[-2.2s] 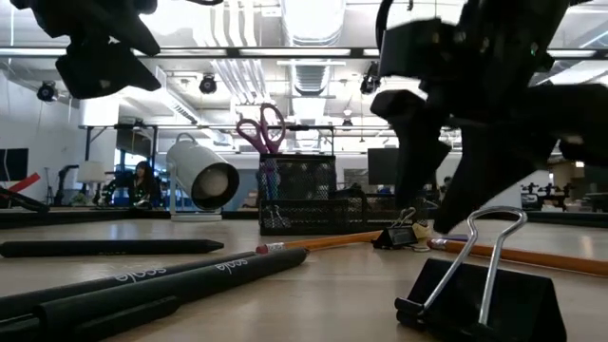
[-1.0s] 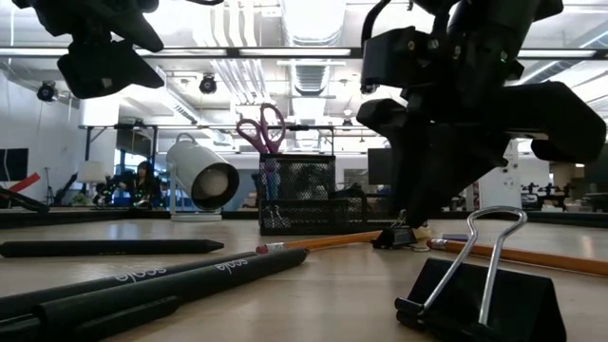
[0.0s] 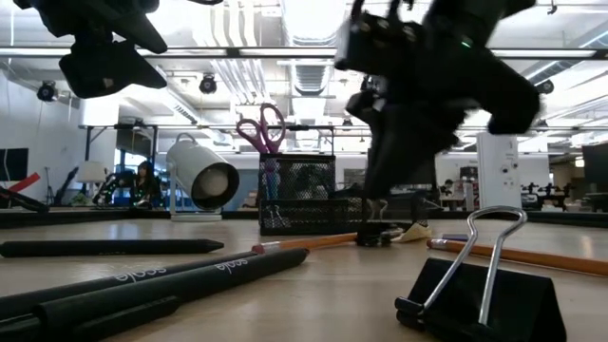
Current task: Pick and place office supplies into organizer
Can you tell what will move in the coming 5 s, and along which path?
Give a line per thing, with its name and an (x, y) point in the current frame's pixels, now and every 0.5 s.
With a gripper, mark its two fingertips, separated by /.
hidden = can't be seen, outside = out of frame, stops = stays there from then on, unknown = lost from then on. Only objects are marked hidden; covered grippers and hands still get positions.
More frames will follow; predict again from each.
small black binder clip: (376, 231) (378, 232) (378, 233) (378, 233) (378, 233) (378, 233) (377, 233) (380, 233) (349, 176) (314, 175) (306, 199)
robot's left gripper: (164, 81)/(164, 51) (164, 82)/(164, 51) (162, 88)/(161, 59) (161, 90)/(161, 61) (158, 98)/(158, 70) (158, 98)/(158, 70) (158, 98)/(158, 70) (158, 98)/(158, 70) (158, 98)/(158, 70) (158, 98)/(159, 70) (155, 105)/(156, 78)
robot's right gripper: (365, 196)/(363, 196) (365, 183)/(365, 183) (402, 199)/(385, 191) (399, 222)/(378, 210) (389, 226)/(372, 215) (384, 228)/(375, 221) (378, 231)/(375, 228) (382, 232)/(381, 232) (349, 180)/(349, 179) (304, 162)/(305, 162) (308, 197)/(308, 197)

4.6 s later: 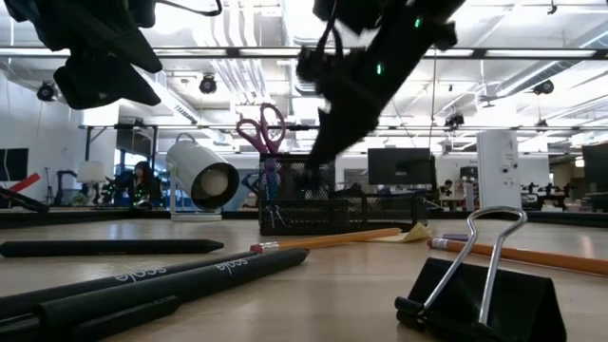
small black binder clip: (308, 179) (306, 204) (307, 209) (307, 213) stops
large black binder clip: (483, 288) (483, 288) (483, 288) (483, 288) (483, 288) (483, 288) (467, 287) (455, 286) stops
robot's left gripper: (158, 98)/(159, 70) (155, 105)/(155, 78) (155, 105)/(156, 78) (155, 105)/(156, 78) (155, 105)/(155, 78) (147, 109)/(145, 81) (139, 108)/(134, 79) (139, 106)/(134, 75) (137, 106)/(131, 74) stops
robot's right gripper: (305, 176)/(305, 176) (309, 197)/(309, 197) (313, 201)/(319, 200) (365, 135)/(350, 131) outside/(492, 147) outside/(451, 187) (505, 302)/(399, 241) (464, 225)/(404, 195) (530, 75)/(476, 144) (463, 140)/(454, 195) (463, 187)/(460, 237)

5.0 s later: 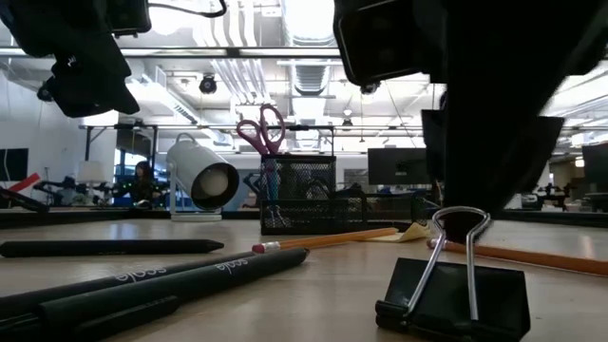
large black binder clip: (455, 286) (455, 286) (455, 286) (455, 286) (447, 280) (333, 155) (310, 175) (306, 188) (300, 208) stops
robot's left gripper: (135, 106)/(126, 75) (135, 105)/(126, 74) (135, 105)/(127, 74) (136, 103)/(127, 71) (134, 102)/(124, 69) (133, 103)/(124, 70) (156, 88)/(149, 55) (175, 99)/(173, 73) (186, 103)/(187, 80) (184, 105)/(185, 82) (182, 107)/(183, 84)
robot's right gripper: (462, 187)/(459, 237) (491, 233)/(483, 281) (443, 236)/(450, 272) (446, 242)/(453, 270) (443, 262)/(444, 265) (331, 136)/(331, 137) (308, 161)/(308, 161) (304, 171)/(304, 171) (295, 196)/(296, 196) (266, 153)/(278, 156) (337, 174)/(323, 171)

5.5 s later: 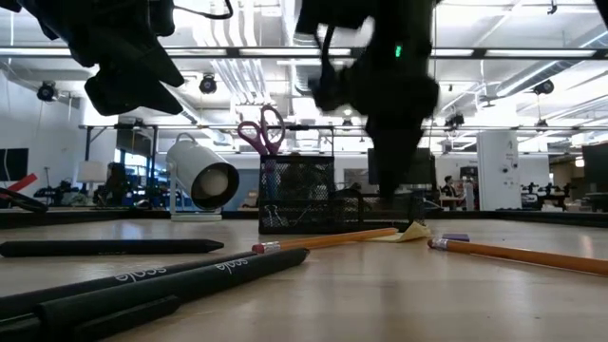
orange pencil with red eraser: (326, 239) (326, 239) (326, 239) (326, 239) (334, 229) (345, 213) (344, 213) (342, 212) (339, 211) stops
yellow sticky notes: (399, 234) (399, 234) (399, 234) (398, 234) (393, 234) (387, 235) (386, 235) (385, 235) stops
robot's left gripper: (181, 107)/(181, 84) (181, 108)/(181, 84) (182, 108)/(183, 85) (182, 108)/(183, 85) (182, 108)/(183, 85) (197, 83)/(193, 53) (248, 112)/(253, 75) (288, 137)/(313, 114) (286, 191)/(319, 177) (283, 206)/(314, 197) (298, 209)/(318, 202)
robot's right gripper: (387, 198)/(387, 198) (406, 210)/(406, 210) (393, 212)/(393, 212) (394, 228)/(394, 228) (395, 233)/(396, 233) (395, 234)/(395, 234) stops

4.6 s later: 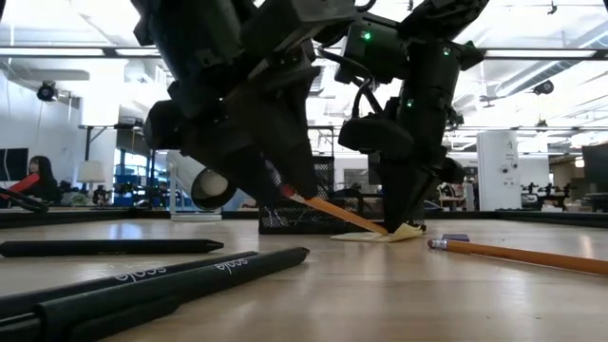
orange pencil with red eraser: (335, 211) (336, 211) (334, 211) (329, 214) (303, 179) (260, 103) (243, 91) (253, 117) (267, 143) (276, 163) (276, 169)
yellow sticky notes: (381, 235) (381, 235) (381, 235) (382, 235) (389, 235) (397, 235) stops
robot's left gripper: (281, 209)/(312, 200) (297, 212)/(315, 206) (301, 211)/(319, 205) (302, 213)/(308, 212) (268, 206)/(270, 206) (197, 71)/(197, 71) (214, 58)/(213, 58) (224, 91)/(223, 92) (236, 111)/(235, 111) (259, 108)/(247, 116) (202, 47)/(202, 44)
robot's right gripper: (390, 234)/(391, 234) (390, 234)/(391, 234) (390, 234)/(390, 234) (390, 234)/(391, 234) (372, 181)/(372, 181) (388, 63)/(389, 64) (391, 69)/(391, 70) (409, 82)/(409, 82) (414, 91)/(415, 92) (421, 100)/(423, 101) (472, 148)/(479, 156)

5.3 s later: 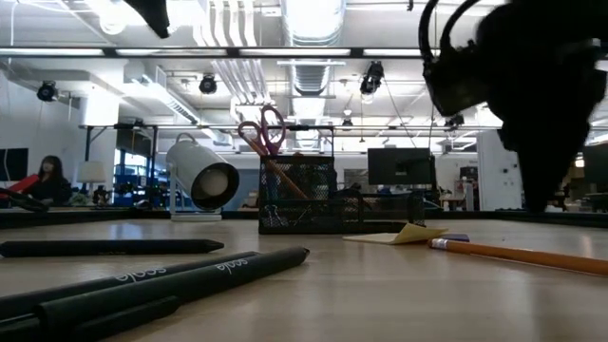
orange pencil with worn eraser: (523, 256) (518, 258) (502, 265) (498, 265) (495, 265) (492, 264) (491, 257) (490, 250) (477, 256) (467, 268) (467, 268)
robot's left gripper: (168, 38)/(169, 29) (139, 70)/(138, 61) (138, 70)/(136, 61) (117, 77)/(115, 68) (126, 97)/(125, 89) (192, 85)/(189, 59) (229, 82)/(227, 47) (244, 105)/(244, 70) (266, 88)/(268, 47) (274, 87)/(278, 46) (276, 90)/(281, 50)
robot's right gripper: (535, 210)/(537, 215) (498, 256)/(503, 258) (391, 245)/(404, 244) (345, 169)/(349, 171) (584, 208)/(582, 208) outside outside outside outside outside outside

